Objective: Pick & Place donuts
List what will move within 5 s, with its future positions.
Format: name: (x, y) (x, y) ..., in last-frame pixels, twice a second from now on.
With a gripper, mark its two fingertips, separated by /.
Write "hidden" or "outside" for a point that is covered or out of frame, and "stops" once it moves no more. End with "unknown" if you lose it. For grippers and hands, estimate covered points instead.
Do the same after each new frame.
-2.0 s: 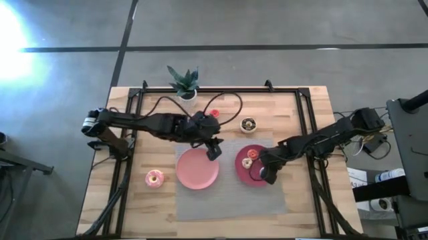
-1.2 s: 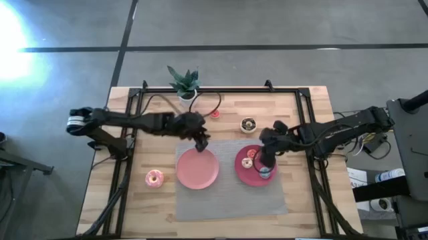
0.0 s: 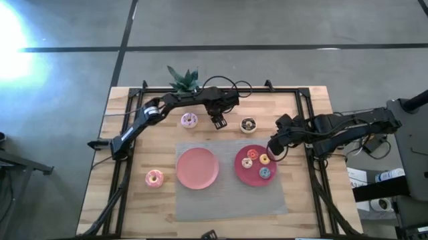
small red donut: hidden hidden hidden hidden hidden (227, 121) (230, 134) (232, 132) (235, 137) (237, 139) (242, 141)
robot's left gripper: (213, 112)/(215, 117) (216, 114)/(218, 119) (216, 115)/(217, 120) (215, 114)/(216, 118) (215, 113)/(215, 113) (228, 124)/(228, 124) (231, 135)/(231, 135) (234, 134)/(234, 134) (234, 143)/(234, 143) stops
robot's right gripper: (271, 137)/(277, 132) (271, 137)/(277, 132) (271, 137)/(277, 132) (271, 136)/(277, 131) (271, 136)/(276, 131) (258, 135)/(260, 128) (247, 133)/(246, 123) (241, 142)/(237, 131) (239, 141)/(237, 131) (239, 147)/(237, 138) (240, 144)/(240, 142)

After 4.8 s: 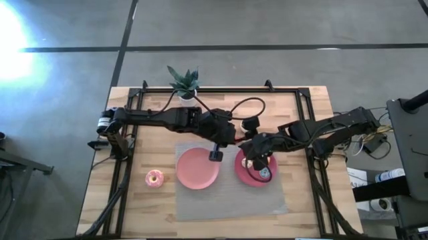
small red donut: (237, 140) (248, 141) hidden hidden (252, 175) stops
robot's left gripper: (236, 142)/(236, 142) (232, 131)/(232, 137) (221, 131)/(221, 139) (218, 139)/(218, 146) (214, 147)/(214, 155) (200, 146)/(201, 153) (175, 157)/(179, 161) (145, 164)/(150, 168) (149, 174)/(153, 177) (153, 179)/(157, 182) (159, 177)/(159, 178)
robot's right gripper: (240, 146)/(238, 141) (250, 143)/(250, 143) (257, 163)/(257, 163) (254, 173)/(254, 172) (253, 173)/(253, 173) (254, 181)/(253, 177) (254, 175)/(252, 165) (255, 171)/(254, 161) (255, 170)/(253, 160) (256, 168)/(255, 158) (255, 165)/(254, 155)

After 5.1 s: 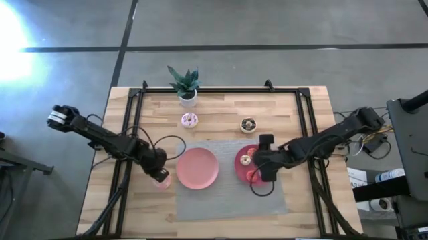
large pink donut: (162, 179) (183, 160) (187, 170) (191, 169) stops
large chocolate donut: (248, 125) (248, 125) (248, 125) (248, 125) (248, 125) (241, 122) (235, 119) (206, 144) (194, 156) stops
robot's left gripper: (161, 178)/(161, 178) (182, 159)/(182, 159) (186, 168)/(187, 168) (184, 164)/(188, 167) (185, 157)/(189, 160) (185, 154)/(188, 156) (175, 151)/(179, 154) (165, 147)/(169, 149) (163, 147)/(167, 149) (164, 147)/(169, 150) (183, 151)/(186, 154)
robot's right gripper: (255, 163)/(255, 153) (253, 148)/(254, 139) (251, 146)/(254, 137) (255, 126)/(261, 121) (251, 125)/(257, 121) (249, 126)/(254, 123) (237, 119)/(238, 119) (208, 142)/(208, 142) (194, 155)/(195, 154) (195, 153)/(197, 147) (196, 154)/(198, 147)

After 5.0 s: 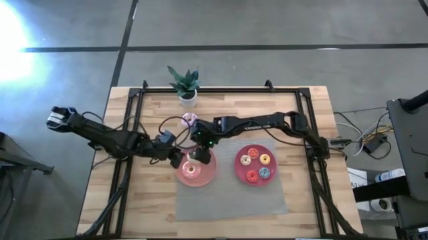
large lilac striped donut: (189, 120) (189, 120) hidden hidden hidden hidden hidden (204, 165) (202, 166) stops
robot's left gripper: (183, 151)/(186, 154) (176, 140)/(180, 143) (183, 128)/(185, 133) (189, 121)/(190, 126) (189, 121)/(189, 126) (191, 121)/(191, 122) (201, 143)/(201, 143) (203, 168)/(203, 168) (200, 167)/(200, 169) (199, 163)/(197, 169) (186, 139)/(190, 146)
robot's right gripper: (196, 154)/(198, 147) (199, 133)/(203, 127) (216, 121)/(220, 114) (235, 114)/(241, 108) (240, 118)/(246, 113) (240, 116)/(247, 111) (245, 113)/(251, 107) (246, 119)/(251, 112) (246, 121)/(250, 115) (244, 126)/(248, 120) (252, 124)/(254, 118)

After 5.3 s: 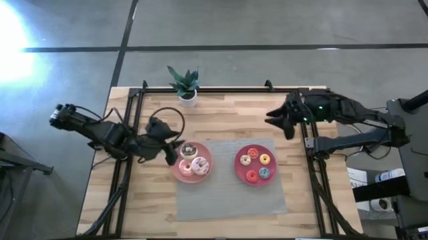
robot's left gripper: (181, 132)/(185, 137) (193, 139)/(192, 145) (173, 133)/(172, 138) (174, 141)/(174, 146) (169, 136)/(168, 141) stops
robot's right gripper: (264, 120)/(266, 115) (268, 141)/(266, 136) (286, 139)/(283, 133) (272, 147)/(271, 143) (268, 151)/(267, 146) (268, 150)/(267, 146) (268, 150)/(267, 146) (269, 151)/(267, 146) (273, 150)/(271, 143) stops

